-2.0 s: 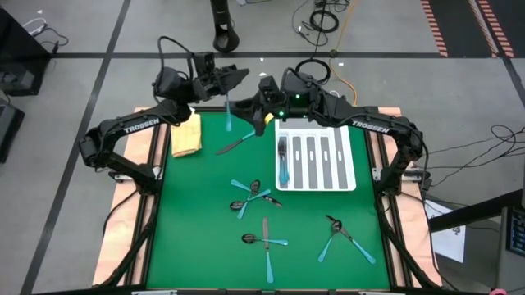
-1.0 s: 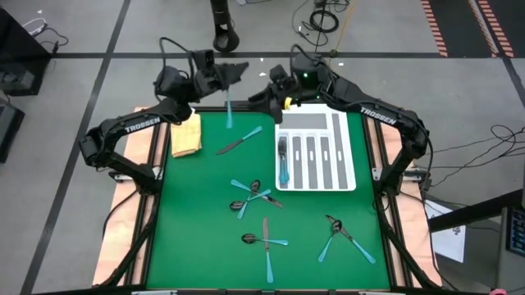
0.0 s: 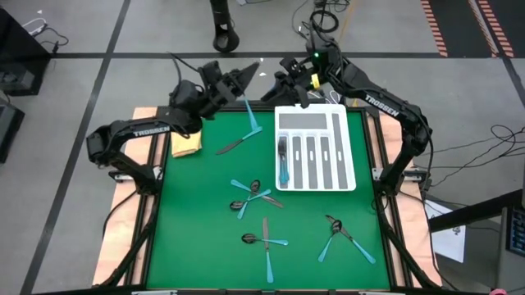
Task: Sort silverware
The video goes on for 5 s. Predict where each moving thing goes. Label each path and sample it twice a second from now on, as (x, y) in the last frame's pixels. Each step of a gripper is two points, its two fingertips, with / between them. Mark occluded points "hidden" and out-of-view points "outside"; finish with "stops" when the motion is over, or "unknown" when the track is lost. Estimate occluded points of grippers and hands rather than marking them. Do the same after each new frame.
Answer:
fork with teal handle: (245, 102) (258, 112) (256, 106) (257, 103) (259, 102) (262, 109) (259, 103) stops
robot's left gripper: (258, 63)/(258, 63) (274, 78)/(274, 78) (264, 67)/(264, 67) (263, 64)/(263, 64) (263, 64)/(263, 64) (270, 71)/(270, 71) (264, 65)/(264, 65) (256, 61)/(256, 61) (254, 61)/(254, 61) (262, 67)/(262, 67) (266, 69)/(266, 69)
robot's right gripper: (265, 104)/(262, 100) (269, 113)/(267, 109) (269, 109)/(268, 106) (273, 109)/(271, 105) (271, 109)/(269, 106) (274, 115)/(271, 112) (273, 110)/(272, 107) (276, 109)/(274, 106) (277, 105)/(274, 104) (278, 109)/(276, 109) (276, 116)/(275, 118)

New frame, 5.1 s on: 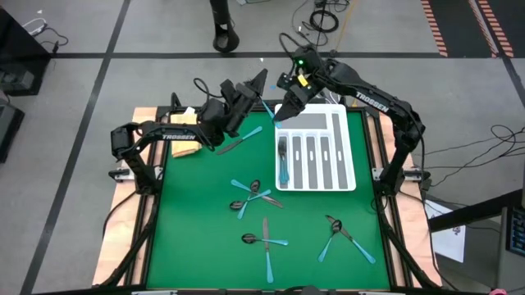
fork with teal handle: (263, 103) (264, 103) (264, 103) (269, 96) (277, 84) (286, 86) (306, 107) (303, 124) (290, 143) (285, 152) (283, 159)
robot's left gripper: (266, 69)/(266, 69) (270, 72)/(270, 72) (273, 75)/(273, 75) (285, 88)/(285, 88) (285, 92)/(285, 92) (276, 90)/(275, 90) (249, 67)/(246, 69) (237, 65)/(234, 66) stops
robot's right gripper: (274, 119)/(273, 121) (274, 121)/(274, 121) (272, 120)/(272, 120) (277, 110)/(277, 110) (283, 100)/(283, 100) (297, 98)/(297, 98) (307, 119)/(307, 119) (301, 139)/(301, 139) (288, 158)/(288, 158) (283, 167)/(283, 167) (285, 173)/(285, 173)

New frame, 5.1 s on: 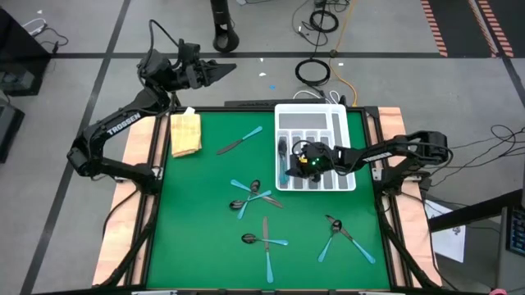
robot's left gripper: (236, 66)/(233, 67) (236, 66)/(233, 67) (236, 66)/(233, 67) (236, 66)/(233, 67) (241, 86)/(239, 88) (233, 142)/(231, 148) (226, 167)/(227, 174) (239, 186)/(241, 194) (241, 193)/(243, 201) (243, 193)/(245, 202) (243, 190)/(245, 201)
robot's right gripper: (285, 173)/(285, 173) (286, 172)/(286, 172) (285, 172)/(285, 172) (284, 171)/(285, 172) (277, 164)/(278, 165) (315, 219)/(316, 217) (320, 221)/(324, 215) (325, 225)/(329, 218) stops

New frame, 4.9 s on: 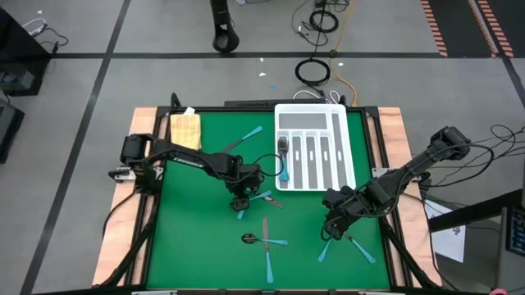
spoon with teal handle: (250, 199) (252, 198) (252, 197) (252, 189) (264, 173) (287, 157) (295, 155) (298, 158) (303, 160) (307, 161) (312, 161)
robot's left gripper: (243, 189)/(245, 200) (245, 193)/(247, 205) (245, 196)/(245, 198) (244, 196)/(244, 196) (268, 154)/(268, 154) (289, 143)/(289, 143) (294, 146)/(294, 146) (300, 151)/(300, 151) (302, 154)/(302, 154) (303, 153)/(302, 155) (295, 138)/(294, 140)
robot's right gripper: (325, 223)/(328, 215) (326, 222)/(330, 215) (326, 223)/(330, 215) (327, 224)/(330, 216) (337, 218)/(340, 213) (339, 216)/(341, 212) (337, 212)/(339, 209) (335, 208)/(337, 205) stops

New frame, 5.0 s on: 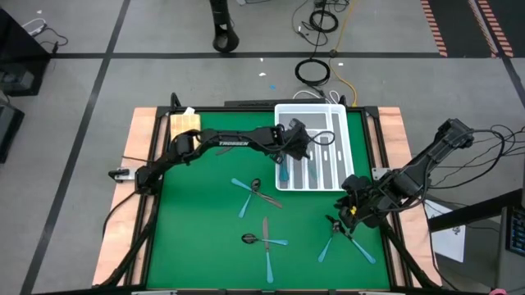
spoon with teal handle: (330, 241) (330, 241) (330, 241) (330, 241) (330, 241) (327, 238) (325, 236) (321, 209) (316, 159) (313, 145) (315, 141)
robot's left gripper: (295, 138)/(294, 140) (275, 131)/(275, 134) (254, 140)/(254, 144) (240, 171)/(240, 175) (233, 191)/(234, 194) (229, 197)/(230, 201) (229, 197)/(230, 200) (231, 188)/(232, 191) (275, 175)/(275, 179) (286, 160)/(284, 159) (279, 168)/(277, 165)
robot's right gripper: (334, 205)/(336, 202) (329, 166)/(333, 163) (302, 167)/(306, 163) (322, 211)/(322, 205) (339, 237)/(334, 227) (332, 240)/(327, 230) (328, 233)/(328, 233) (303, 216)/(303, 216) (307, 151)/(307, 151) (317, 140)/(317, 140) (319, 136)/(319, 136)

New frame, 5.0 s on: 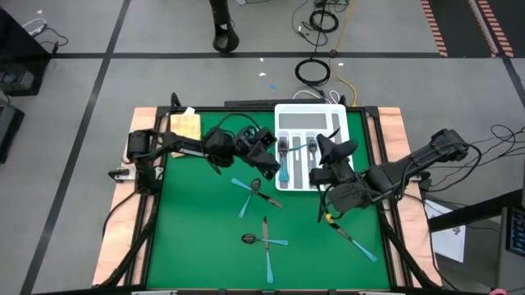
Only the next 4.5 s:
spoon with teal handle: (315, 141) (332, 131) (333, 138) (333, 145) (334, 152) (328, 160) (322, 167) (318, 174) stops
robot's left gripper: (279, 168)/(277, 165) (289, 150)/(286, 147) (290, 144)/(287, 142) (291, 151)/(288, 150) (298, 156)/(296, 156) (295, 177)/(293, 177) (297, 183)/(293, 184) (295, 190)/(291, 190) (300, 193)/(296, 195) (306, 186)/(302, 189)
robot's right gripper: (319, 136)/(319, 136) (324, 122)/(324, 122) (321, 133)/(321, 133) (337, 157)/(336, 157) (326, 155)/(326, 155) (322, 161)/(322, 161) (316, 168)/(316, 168) (313, 177)/(313, 177) stops

